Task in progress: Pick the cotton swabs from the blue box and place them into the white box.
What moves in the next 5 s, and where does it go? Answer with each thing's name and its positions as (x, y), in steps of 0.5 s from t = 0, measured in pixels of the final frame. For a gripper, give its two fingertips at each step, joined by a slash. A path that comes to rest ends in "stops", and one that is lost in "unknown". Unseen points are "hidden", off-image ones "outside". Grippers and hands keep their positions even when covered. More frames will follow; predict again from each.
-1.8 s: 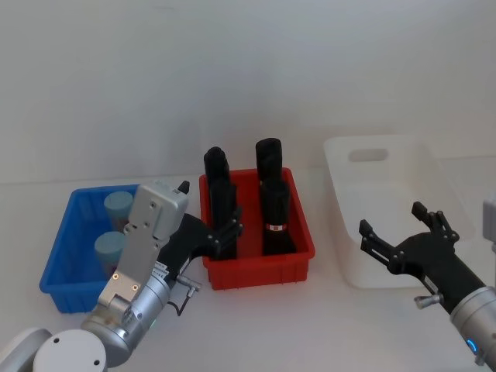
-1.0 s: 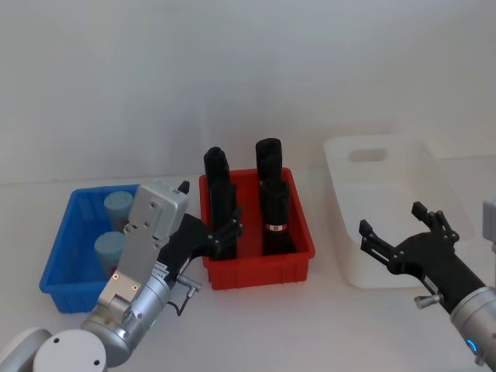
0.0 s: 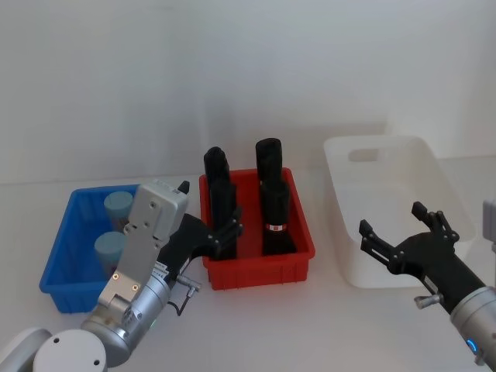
cotton swab jar with light blue lid: (115, 255) (115, 255) (115, 255) (115, 255) (115, 255) (115, 255) (115, 255) (116, 255) (116, 252) (115, 236) (127, 205)
robot's left gripper: (185, 188)/(236, 212) (176, 188)/(226, 210) (143, 192)/(192, 209) (110, 204)/(157, 218) (96, 219)/(142, 232) (91, 233)/(136, 245) (92, 239)/(135, 251) (94, 238)/(136, 249) (99, 241)/(128, 248) (96, 220)/(125, 228) (108, 183)/(138, 194)

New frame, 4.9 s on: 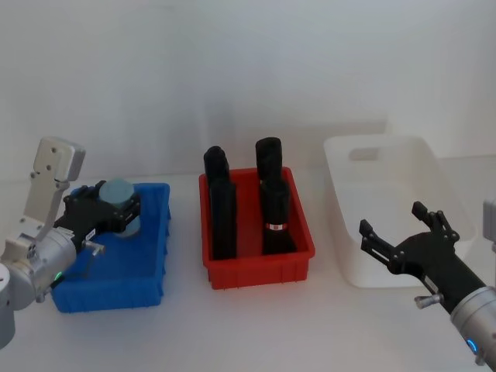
cotton swab jar with light blue lid: (120, 208) (153, 193) (190, 189) (225, 199) (237, 204) (242, 206) stops
robot's left gripper: (104, 188)/(134, 199) (135, 167)/(164, 182) (178, 163)/(205, 183) (217, 171)/(240, 196) (230, 175)/(253, 201) (234, 176)/(256, 203) stops
robot's right gripper: (363, 225)/(413, 207) (363, 225)/(413, 207) (363, 225)/(413, 207) (363, 225)/(413, 207) (346, 229)/(395, 205) (314, 241)/(358, 204) (277, 255)/(314, 205) (257, 261)/(290, 209) (260, 258)/(292, 208) (253, 249)/(285, 202) (236, 249)/(267, 202)

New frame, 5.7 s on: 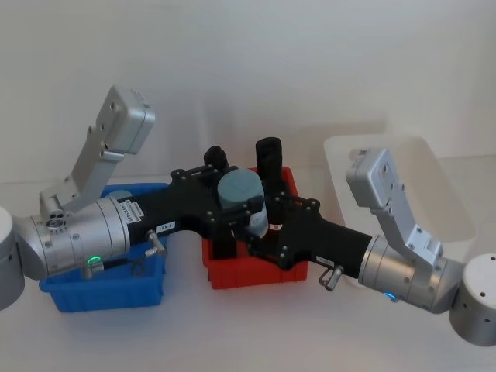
cotton swab jar with light blue lid: (243, 205) (241, 204) (244, 202) (278, 193) (320, 183) (367, 178) (384, 191) (381, 229) (389, 251) stops
robot's left gripper: (235, 177)/(257, 203) (232, 174)/(260, 207) (229, 171)/(262, 211) stops
robot's right gripper: (237, 231)/(257, 200) (235, 228)/(254, 199) (237, 227)/(256, 198) (261, 221)/(282, 195) (307, 207)/(330, 185) (355, 197)/(381, 180) (373, 208)/(399, 194) (370, 217)/(402, 200) (368, 211)/(408, 191) (374, 192)/(417, 171) (371, 198)/(415, 178)

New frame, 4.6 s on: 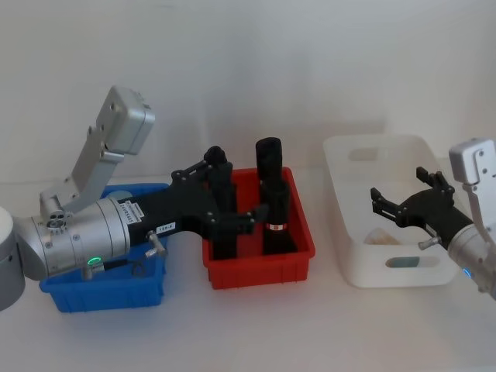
robot's left gripper: (229, 171)/(262, 211) (224, 173)/(261, 210) (214, 176)/(255, 209) (202, 181)/(248, 210) (190, 187)/(239, 212) (186, 189)/(236, 212) stops
robot's right gripper: (374, 192)/(417, 172) (370, 201)/(414, 181) (365, 213)/(413, 194) (363, 223)/(414, 205) (363, 225)/(414, 207) (363, 225)/(413, 207) (356, 223)/(405, 204) (325, 212)/(370, 190) (295, 204)/(335, 182) (270, 204)/(306, 180) (260, 203)/(282, 188)

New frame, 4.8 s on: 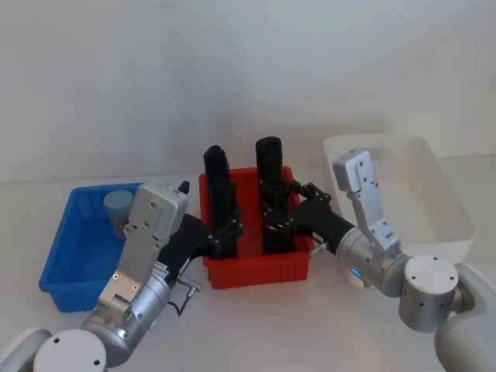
cotton swab jar with light blue lid: hidden hidden hidden (389, 250) (389, 250) (389, 250) (390, 249) (395, 249) (401, 248) stops
black roll with red label: (275, 218) (273, 217) (274, 201) (290, 167) (321, 172) (352, 177) (376, 184) (375, 199) (374, 214) (373, 222) (373, 222)
robot's right gripper: (261, 204)/(291, 184) (262, 201)/(277, 190) (267, 179)/(280, 170) (285, 142)/(299, 134) (333, 114)/(350, 107) (375, 118)/(392, 113) (366, 138)/(395, 128) (354, 148)/(402, 131) stops

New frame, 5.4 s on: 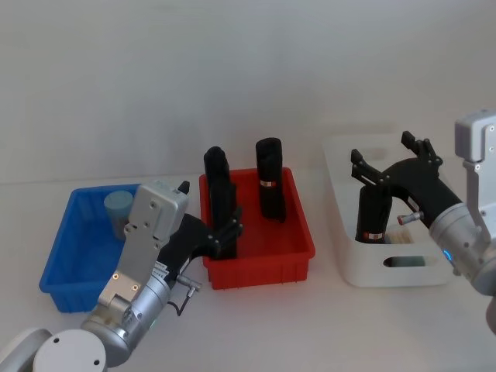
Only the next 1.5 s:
robot's right gripper: (354, 154)/(402, 136) (360, 184)/(408, 166) (362, 215)/(412, 197) unknown

